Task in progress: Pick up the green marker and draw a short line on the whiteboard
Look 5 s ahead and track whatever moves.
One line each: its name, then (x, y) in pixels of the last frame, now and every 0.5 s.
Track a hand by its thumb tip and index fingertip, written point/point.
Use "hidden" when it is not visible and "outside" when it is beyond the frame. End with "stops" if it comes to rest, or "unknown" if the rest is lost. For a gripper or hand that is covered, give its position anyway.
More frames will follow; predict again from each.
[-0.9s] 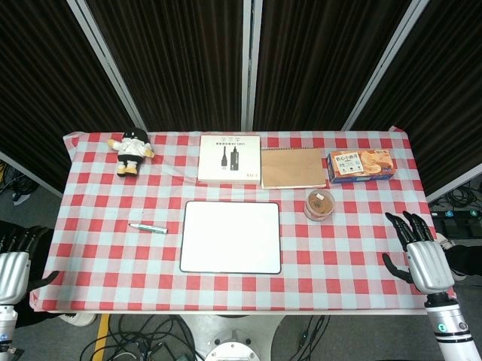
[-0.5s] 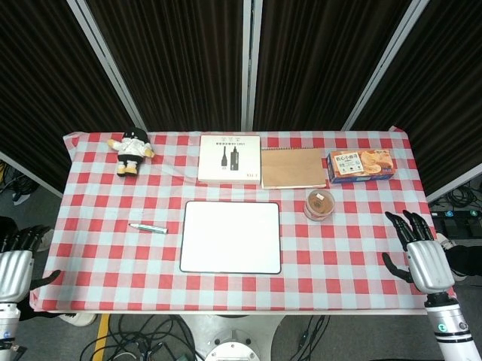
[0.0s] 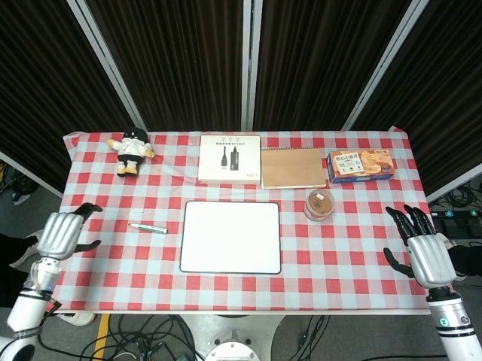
green marker: (148, 228) (148, 228) (148, 228) (148, 228) (165, 223) (188, 215) (201, 213) (206, 217) (211, 229) (204, 228) (174, 219)
left hand: (100, 241)/(102, 210) (134, 235)/(136, 214) (146, 233)/(149, 217) (151, 232)/(152, 220) (168, 227)/(167, 217) (191, 218)/(188, 211) (204, 215)/(200, 209) (210, 220)/(205, 213) (215, 232)/(211, 225) (208, 231)/(204, 224) (177, 222)/(177, 210)
right hand: (386, 248)/(386, 208) (391, 248)/(393, 206) (395, 249)/(397, 208) (396, 251)/(399, 210) (396, 252)/(399, 211) (396, 253)/(398, 212) (397, 253)/(398, 212) (397, 254)/(399, 213) stops

